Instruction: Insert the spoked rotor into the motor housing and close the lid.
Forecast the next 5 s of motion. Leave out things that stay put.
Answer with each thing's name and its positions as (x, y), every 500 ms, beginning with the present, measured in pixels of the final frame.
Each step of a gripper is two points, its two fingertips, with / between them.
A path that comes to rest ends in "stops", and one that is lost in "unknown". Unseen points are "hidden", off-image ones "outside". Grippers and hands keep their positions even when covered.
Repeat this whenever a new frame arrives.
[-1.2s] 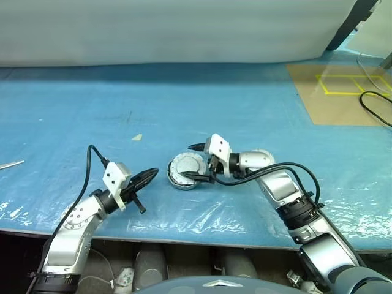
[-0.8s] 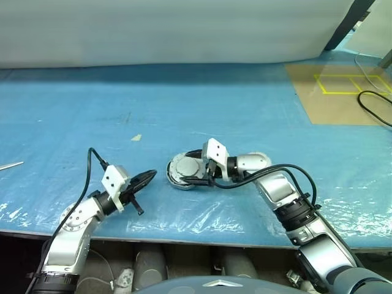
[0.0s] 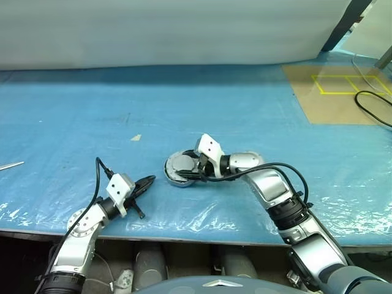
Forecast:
round silver lid: (183, 165) (179, 165) (176, 162) (173, 161) (171, 160) (172, 160) (175, 161) (176, 162) (176, 162) (175, 163) (172, 163)
round metal motor housing: (182, 170) (180, 170) (176, 166) (173, 165) (171, 164) (173, 164) (175, 165) (176, 165) (176, 166) (175, 166) (172, 167)
left gripper: (156, 176)/(154, 179) (159, 174)/(157, 176) (159, 175)/(157, 177) (158, 173)/(157, 176) (157, 172)/(156, 174) (160, 167)/(159, 169) (165, 159)/(164, 162) (166, 160)/(164, 162) stops
right gripper: (176, 173)/(183, 154) (172, 170)/(180, 154) (168, 168)/(178, 151) (164, 166)/(175, 150) (162, 164)/(173, 150) (163, 166)/(174, 150) (165, 168)/(177, 150) (167, 169)/(179, 148) (175, 167)/(185, 151) (179, 163)/(185, 165) (176, 161)/(182, 168)

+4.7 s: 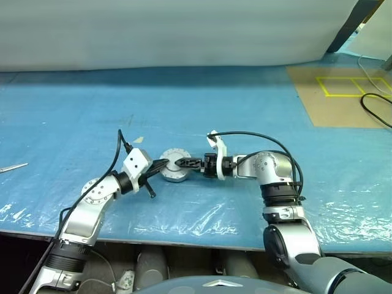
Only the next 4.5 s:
round silver lid: (176, 163) (170, 163) (174, 150) (174, 140) (171, 131) (168, 123) (167, 121) (156, 118) (126, 124) (106, 131)
round metal motor housing: (176, 167) (170, 167) (174, 153) (174, 143) (171, 134) (168, 126) (167, 125) (156, 121) (126, 127) (107, 134)
left gripper: (169, 160)/(167, 163) (167, 157)/(165, 160) (143, 132)/(142, 135) (141, 120)/(140, 126) (155, 117)/(153, 128) (168, 113)/(165, 129) (170, 117)/(167, 128) (158, 114)/(156, 124) (127, 120)/(127, 128) (102, 124)/(105, 133)
right gripper: (175, 162)/(183, 167) (177, 160)/(181, 168) (182, 149)/(184, 156) (183, 140)/(184, 148) (180, 133)/(182, 141) (177, 127)/(179, 134) (177, 125)/(179, 134) (172, 120)/(176, 132) stops

